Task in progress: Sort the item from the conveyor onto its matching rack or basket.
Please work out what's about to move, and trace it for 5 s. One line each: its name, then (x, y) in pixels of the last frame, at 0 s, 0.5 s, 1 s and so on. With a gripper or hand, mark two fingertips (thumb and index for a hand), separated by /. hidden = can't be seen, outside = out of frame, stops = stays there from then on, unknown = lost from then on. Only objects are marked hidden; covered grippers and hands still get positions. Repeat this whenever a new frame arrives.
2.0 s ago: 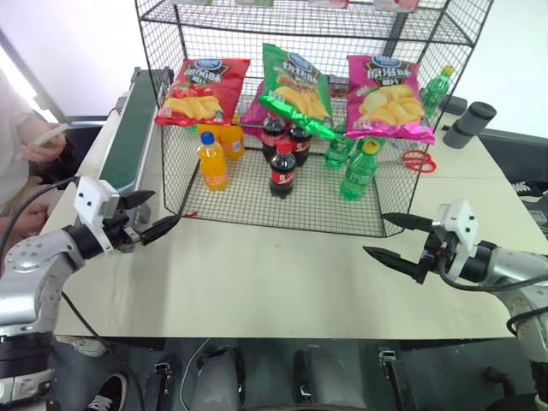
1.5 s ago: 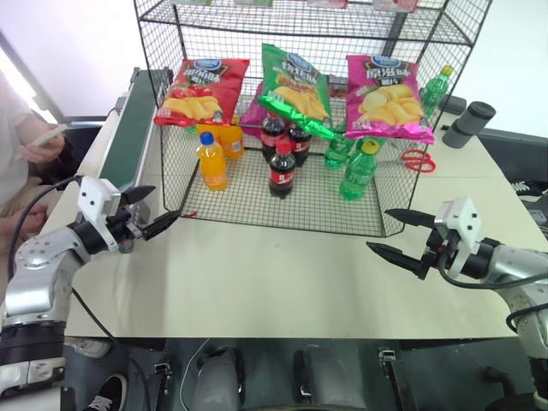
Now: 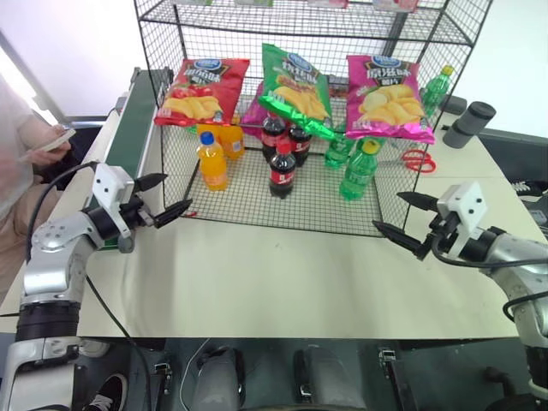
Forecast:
green chip bag: (296, 91) (296, 91) (297, 104) (96, 58) (117, 70) (139, 82) (141, 89) (134, 100) (126, 112) (120, 124) (115, 137)
left gripper: (168, 176)/(193, 199) (173, 176)/(198, 199) (178, 175)/(201, 200) (176, 174)/(200, 200) (169, 180)/(192, 204) (161, 186)/(185, 210) (160, 195)/(184, 218) (153, 196)/(179, 220) (146, 197)/(174, 221) (130, 203)/(159, 230) (101, 217)/(129, 246)
right gripper: (396, 193)/(372, 221) (396, 198)/(371, 224) (395, 196)/(371, 224) (391, 197)/(368, 226) (383, 196)/(360, 226) (375, 195)/(354, 225) (370, 200)/(350, 229) (359, 195)/(340, 224) (348, 189)/(330, 219) (327, 189)/(312, 221) (301, 197)/(290, 230)
hand on the left: (62, 129)/(28, 154) (67, 134)/(36, 154) (65, 146)/(36, 160) (65, 138)/(33, 162) (63, 140)/(32, 161) (62, 143)/(33, 162) (62, 142)/(34, 161) (56, 141)/(25, 159) (50, 140)/(16, 157) stops
hand on the right: (26, 161)/(38, 154) (208, 64)/(223, 45) (252, 70)/(262, 63) outside outside (159, 99)/(163, 88) (140, 110)/(144, 97) (104, 144)/(104, 142) (68, 177)/(64, 188) (53, 191)/(48, 207) (52, 192)/(47, 209)

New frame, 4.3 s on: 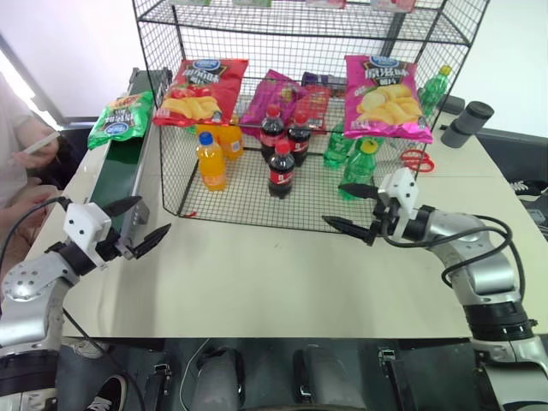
green chip bag: (122, 119) (117, 132) (112, 145) (107, 159) (100, 177) (93, 196) (94, 210) (110, 214) (125, 218) (181, 245) (233, 245)
left gripper: (142, 197)/(171, 223) (113, 211)/(141, 240) (83, 225)/(111, 256) (57, 233)/(84, 265) (56, 224)/(84, 256) (60, 222)/(86, 251) (68, 220)/(90, 242) (89, 223)/(107, 235) (111, 226)/(123, 227) (163, 245)/(174, 246) (205, 245)/(217, 247)
right gripper: (337, 187)/(321, 217) (311, 194)/(299, 226) (285, 201)/(276, 236) (261, 210)/(256, 247) (256, 215)/(250, 251) (255, 210)/(248, 247) (259, 209)/(252, 246) (268, 206)/(260, 243) (276, 203)/(267, 240) (295, 217)/(294, 253) (312, 244)/(324, 278)

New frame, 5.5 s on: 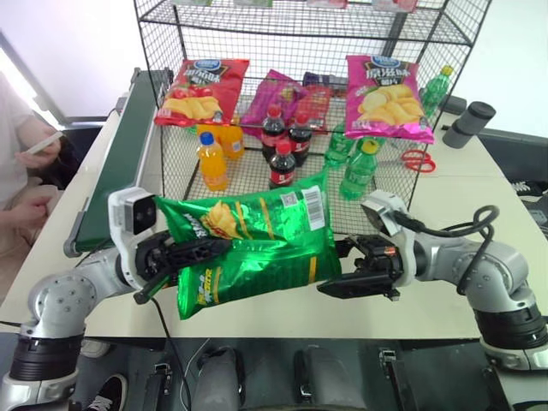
green chip bag: (252, 241) (257, 242) (271, 216) (278, 182) (292, 128) (316, 84) (310, 86) (305, 87) (290, 88) (286, 93) (287, 94)
left gripper: (222, 243)/(233, 244) (226, 242)/(238, 244) (214, 228)/(223, 246) (200, 208)/(212, 235) (186, 184)/(210, 211) (187, 174)/(216, 202) (190, 173)/(221, 200) (193, 171)/(225, 199) (193, 172)/(226, 200) (199, 175)/(231, 202) (202, 175)/(234, 202)
right gripper: (308, 252)/(317, 288) (304, 264)/(307, 274) (311, 231)/(311, 242) (323, 182)/(322, 194) (346, 117)/(344, 129) (362, 87)/(356, 98) (350, 89)/(344, 99) (338, 91)/(332, 101) (319, 91)/(314, 101) (311, 100)/(307, 109) (308, 103)/(305, 112)

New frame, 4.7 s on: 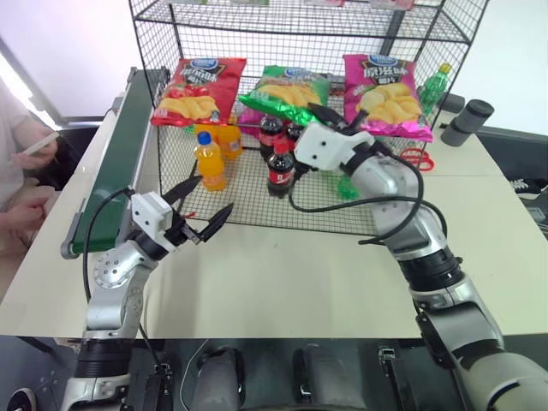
left gripper: (202, 176)/(234, 203) (203, 174)/(234, 201) (203, 172)/(235, 199) (205, 173)/(237, 201) (208, 174)/(240, 202) (211, 176)/(242, 203) (214, 176)/(245, 204) (215, 176)/(246, 205) (216, 176)/(246, 204) (217, 177)/(247, 205) (198, 198)/(222, 222)
right gripper: (307, 104)/(304, 113) (309, 102)/(305, 112) (310, 100)/(307, 110) (309, 102)/(305, 114) (310, 103)/(303, 118) (314, 105)/(307, 123) (314, 107)/(308, 129) (324, 86)/(306, 132) (329, 74)/(306, 124) (313, 97)/(294, 144) (336, 180)/(320, 219)

